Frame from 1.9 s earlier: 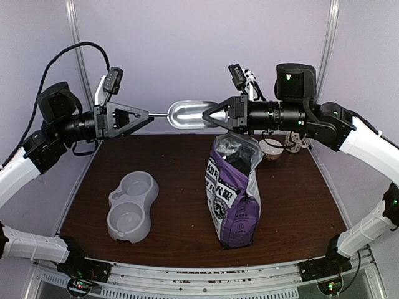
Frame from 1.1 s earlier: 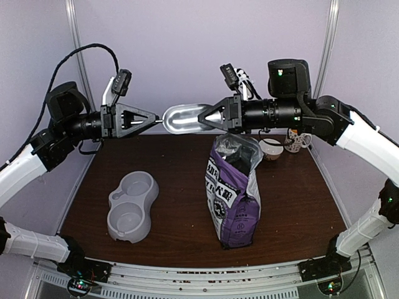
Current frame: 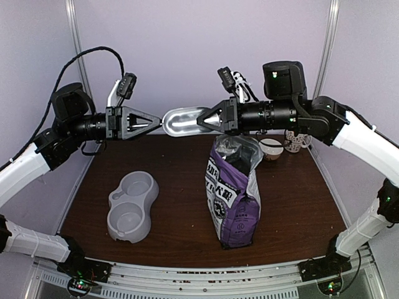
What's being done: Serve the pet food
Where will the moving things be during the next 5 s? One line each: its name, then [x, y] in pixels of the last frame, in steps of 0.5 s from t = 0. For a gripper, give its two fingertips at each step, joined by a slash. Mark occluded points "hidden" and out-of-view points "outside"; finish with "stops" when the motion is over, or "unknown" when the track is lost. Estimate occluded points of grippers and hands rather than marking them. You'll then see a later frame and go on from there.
metal scoop: [185, 121] [185, 120] [185, 120] [186, 121] [182, 131] [172, 143] [167, 149] [161, 154] [161, 160] [161, 169] [151, 186]
purple pet food bag: [234, 190] [234, 190] [234, 190] [234, 190] [234, 190] [235, 190] [237, 188] [240, 187] [271, 176] [286, 177] [249, 201]
robot's left gripper: [161, 123]/[159, 122] [161, 123]/[160, 122] [161, 124]/[160, 123] [161, 124]/[161, 123] [158, 133]/[158, 133] [149, 148]/[150, 147] [145, 151]/[146, 150] [140, 156]/[141, 155] [142, 161]/[144, 160] [144, 168]/[146, 167] [131, 188]/[133, 188]
robot's right gripper: [197, 122]/[198, 122] [197, 120]/[198, 120] [197, 120]/[198, 121] [197, 121]/[198, 121] [202, 110]/[217, 112] [252, 125]/[268, 123] [248, 149]/[262, 146] [258, 152]/[258, 152] [282, 136]/[282, 136] [289, 143]/[289, 143] [200, 204]/[200, 203]

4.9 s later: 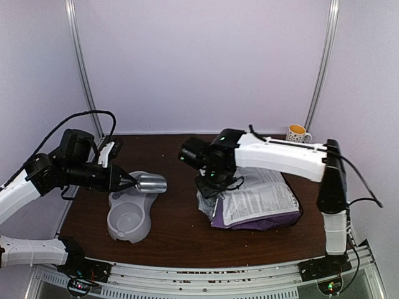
metal scoop: [150, 183] [158, 195] [176, 200] [192, 201] [202, 202] [206, 203] [203, 202] [205, 203] [212, 204] [219, 207] [221, 210]
purple pet food bag: [251, 200] [244, 203] [244, 201] [245, 199] [244, 199] [242, 201] [241, 202] [240, 202] [240, 204] [241, 206] [244, 207]
robot's left gripper: [133, 182]/[135, 182] [135, 196]/[137, 196] [159, 198]/[160, 198] [177, 197]/[179, 197] [184, 196]/[186, 196] [185, 199]/[187, 199] [183, 199]/[186, 199] [184, 200]/[186, 200] [197, 200]/[199, 200] [205, 204]/[206, 203] [206, 207]/[208, 206]
robot's right gripper: [212, 191]/[212, 191] [200, 202]/[200, 202] [206, 188]/[206, 188] [211, 182]/[211, 181] [211, 181]/[211, 181] [207, 186]/[207, 186] [205, 188]/[205, 188] [205, 189]/[205, 188] [202, 192]/[202, 192] [202, 195]/[202, 195] [205, 198]/[205, 198]

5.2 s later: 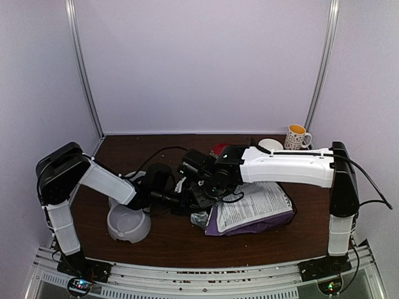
metal scoop: [220, 211] [211, 215] [208, 214] [202, 211] [203, 209] [204, 206] [200, 205] [194, 203] [187, 199] [178, 191] [165, 185]
robot's left gripper: [204, 210]/[205, 209] [195, 213]/[196, 212] [191, 212]/[192, 211] [184, 209]/[186, 209] [186, 207]/[187, 206] [188, 204]/[190, 202] [182, 205]/[183, 204] [176, 203]/[177, 202] [167, 199]/[167, 198] [158, 194]/[159, 193] [146, 189]/[146, 187]
robot's right gripper: [207, 197]/[208, 197] [213, 197]/[213, 197] [214, 198]/[214, 198] [214, 198]/[215, 198] [214, 198]/[214, 198] [214, 198]/[214, 198] [216, 196]/[216, 196] [216, 195]/[216, 195] stops

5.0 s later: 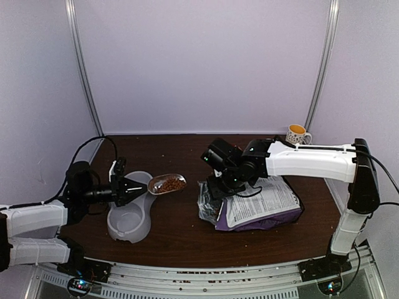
metal scoop: [166, 184] [158, 187] [149, 183] [141, 182] [134, 181] [133, 184] [132, 187] [127, 185] [125, 184] stops
robot's left gripper: [146, 189]/[146, 187] [139, 192]/[139, 191] [131, 189]/[131, 187] [122, 186]/[122, 184] [118, 186]/[118, 184] [118, 189]/[118, 187] [117, 192]/[117, 190] [113, 189]/[113, 187] stops

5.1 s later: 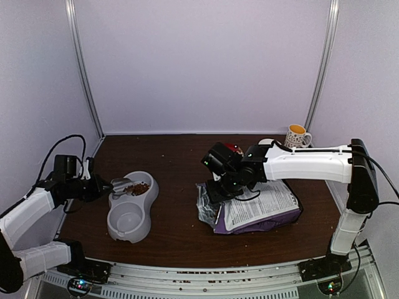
metal scoop: [122, 186] [121, 185] [120, 186] [121, 181] [136, 183] [155, 191] [177, 200] [198, 205] [213, 205] [222, 204] [225, 204]
purple pet food bag: [251, 206] [251, 206] [251, 206] [251, 206] [247, 200] [243, 200] [242, 198] stops
robot's left gripper: [110, 188]/[112, 187] [110, 187]/[112, 186] [110, 186]/[112, 185] [109, 182]/[112, 181] [121, 183]/[123, 183] [138, 191]/[140, 191] [162, 200]/[163, 200] [183, 202]/[185, 202] [198, 203]/[200, 203] [207, 202]/[208, 201] [211, 201]/[213, 201]
robot's right gripper: [214, 196]/[214, 196] [214, 196]/[214, 196] [214, 196]/[214, 196] [214, 196]/[214, 196] [209, 194]/[209, 194] [203, 193]/[203, 193] [203, 192]/[203, 192] stops

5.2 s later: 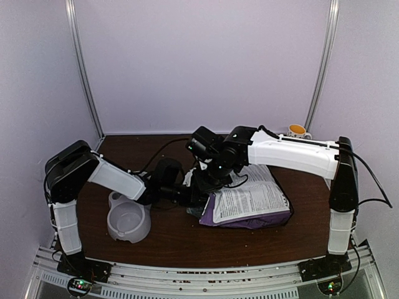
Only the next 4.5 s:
metal scoop: [226, 204] [224, 206] [221, 208] [218, 209] [212, 209] [206, 208] [202, 207] [199, 204] [194, 201] [191, 197]
robot's left gripper: [211, 201]/[213, 201] [210, 204]/[211, 203] [206, 206]/[208, 205] [202, 208]/[203, 207] [195, 208]/[197, 208] [188, 208]/[189, 207] [185, 207]/[186, 206] [181, 204]/[183, 203] [176, 202]/[177, 201] [172, 198]/[173, 197]

